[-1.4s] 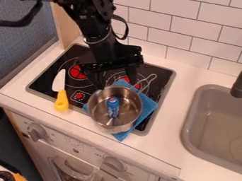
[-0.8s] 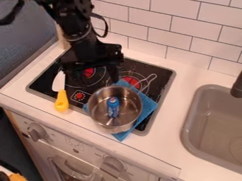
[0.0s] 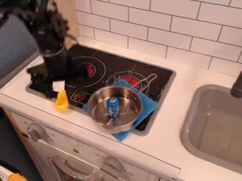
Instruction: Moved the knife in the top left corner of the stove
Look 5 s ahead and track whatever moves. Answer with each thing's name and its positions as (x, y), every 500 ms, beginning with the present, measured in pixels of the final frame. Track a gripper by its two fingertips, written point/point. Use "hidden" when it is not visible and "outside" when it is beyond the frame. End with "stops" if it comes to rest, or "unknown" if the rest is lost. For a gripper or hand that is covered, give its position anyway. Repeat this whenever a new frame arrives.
yellow-handled toy knife: (60, 91) (60, 91) (61, 89) (72, 70) (80, 57) (87, 53) (93, 50) (95, 49) (98, 47) stops
black robot gripper: (48, 96)/(82, 92) (49, 109)/(74, 107) (53, 108)/(72, 108) (65, 88)/(84, 86) (77, 75)/(95, 70) (89, 70)/(104, 64) (101, 65)/(114, 57) (102, 64)/(119, 55) (103, 62)/(124, 53) (104, 60)/(126, 49) (104, 57)/(125, 39)

